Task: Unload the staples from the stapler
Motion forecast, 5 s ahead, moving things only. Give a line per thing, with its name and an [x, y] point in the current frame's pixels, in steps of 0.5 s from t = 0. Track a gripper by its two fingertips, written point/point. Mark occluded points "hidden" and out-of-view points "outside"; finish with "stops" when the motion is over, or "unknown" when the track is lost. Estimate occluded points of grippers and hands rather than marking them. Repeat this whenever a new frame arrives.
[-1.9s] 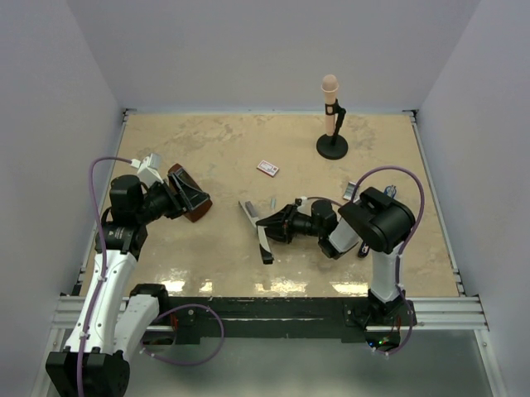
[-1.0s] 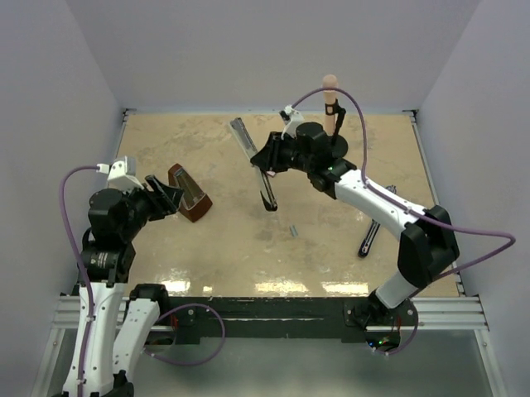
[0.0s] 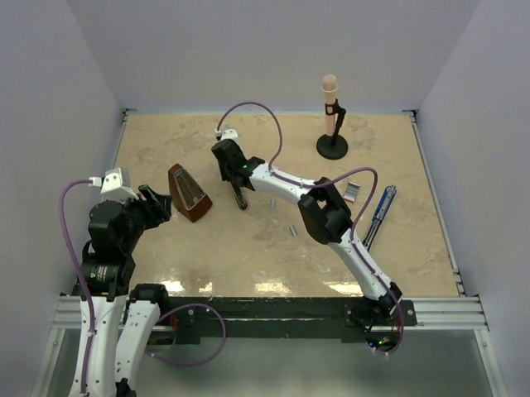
small tray of staples: [351, 192] [351, 192] hidden [351, 192] [351, 192] [351, 192] [351, 192] [350, 193] [339, 200] [308, 219] [277, 238]
robot's left gripper: [153, 201]/[170, 196] [152, 201]/[169, 196] [164, 202]/[181, 199] stops
robot's right gripper: [227, 170]/[233, 169] [218, 165]/[234, 161] [247, 144]/[265, 139] [323, 179]/[349, 182] [343, 188]/[367, 195] [341, 186]/[362, 192] [344, 186]/[360, 191] [346, 188]/[357, 191] [336, 188]/[347, 190] [279, 205]/[289, 200] [260, 246]/[268, 237]

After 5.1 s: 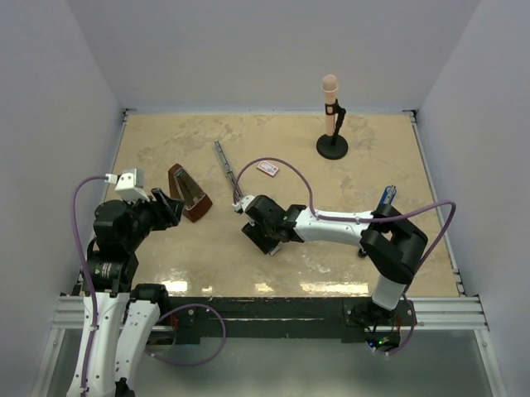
silver staple strip: hidden [293, 231] [293, 231] [293, 231] [293, 231] [290, 228] [270, 213] [253, 212] stops
robot's left gripper: [167, 202]/[184, 201] [168, 202]/[184, 201] [176, 205]/[199, 205] [189, 208]/[209, 210] [206, 213]/[224, 216] [216, 220]/[233, 221] [231, 216]/[243, 219] [241, 211]/[247, 216] [244, 211]/[248, 215] stops
robot's right gripper: [261, 246]/[270, 235] [267, 233]/[279, 223] [287, 223]/[299, 218] [289, 228]/[298, 224] [289, 228]/[295, 225] [288, 226]/[292, 225] [262, 204]/[265, 203] [249, 203]/[250, 202] stops

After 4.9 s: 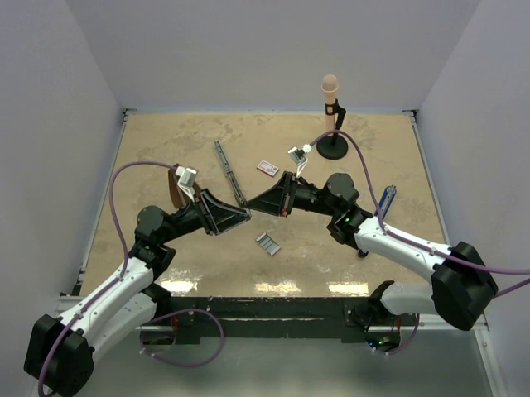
robot's left gripper: [248, 212]/[249, 215] [249, 212]/[249, 214] [248, 213]/[248, 214] [247, 213]/[248, 213] [259, 225]/[262, 226] [264, 236]/[267, 238] [267, 238]/[270, 240] [271, 243]/[273, 245] stops
robot's right gripper: [246, 204]/[247, 203] [245, 205]/[246, 205] [244, 206]/[245, 206] [247, 208]/[251, 205] [280, 192]/[301, 192] [313, 202]/[337, 204] [322, 201]/[347, 205] stops

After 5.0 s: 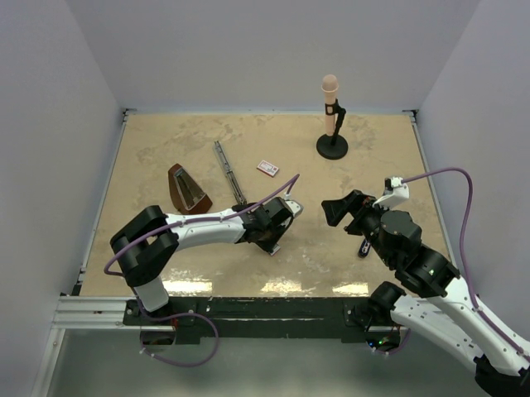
robot's left gripper: [270, 243]/[272, 245] [269, 243]/[272, 246] [269, 245]/[272, 247] [268, 244]/[272, 247] [269, 238]/[273, 241] [233, 198]/[242, 200] [222, 206]/[235, 210] [217, 203]/[231, 207] [217, 203]/[231, 207] [217, 203]/[232, 207] [223, 209]/[236, 213]
robot's right gripper: [323, 201]/[348, 206] [323, 201]/[348, 206] [323, 201]/[348, 206] [323, 201]/[348, 206] [318, 200]/[343, 205] [290, 207]/[311, 208] [266, 194]/[281, 195] [268, 196]/[279, 196] [271, 198]/[279, 198] stops

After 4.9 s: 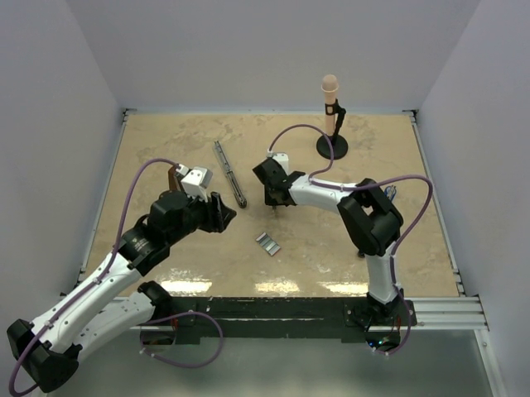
silver staple strip: [274, 205] [270, 194] [273, 190] [273, 198] [272, 202] [272, 202] [272, 202] [271, 203] [268, 202] [262, 199] hidden
robot's left gripper: [221, 207]/[235, 211] [236, 210]/[247, 213] [258, 201]/[264, 206] [265, 201]/[268, 206] [267, 201]/[269, 206] [270, 202]/[271, 206] [272, 202]/[272, 205] [272, 203]/[272, 205] [272, 204]/[272, 206] [258, 203]/[260, 204] [257, 234]/[260, 236]
robot's right gripper: [273, 199]/[276, 199] [268, 187]/[271, 187] [272, 179]/[274, 179] [270, 192]/[271, 191] [272, 192]/[272, 191] [271, 192]/[272, 191] [271, 192]/[271, 191] [270, 195]/[270, 194] [269, 196]/[271, 194] [300, 179]/[314, 179] [314, 186]/[335, 189]

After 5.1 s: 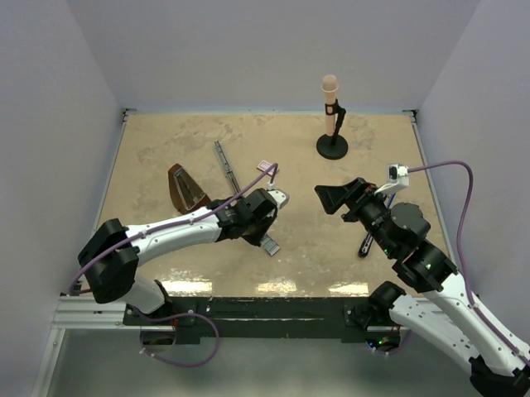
robot's right gripper: [316, 186]/[338, 189] [321, 185]/[342, 189] [322, 185]/[344, 189] [320, 185]/[342, 190] [320, 185]/[342, 190] [320, 185]/[342, 190] [319, 185]/[341, 189] [317, 184]/[339, 189] [312, 186]/[335, 190] [295, 197]/[317, 200] [293, 199]/[315, 201]

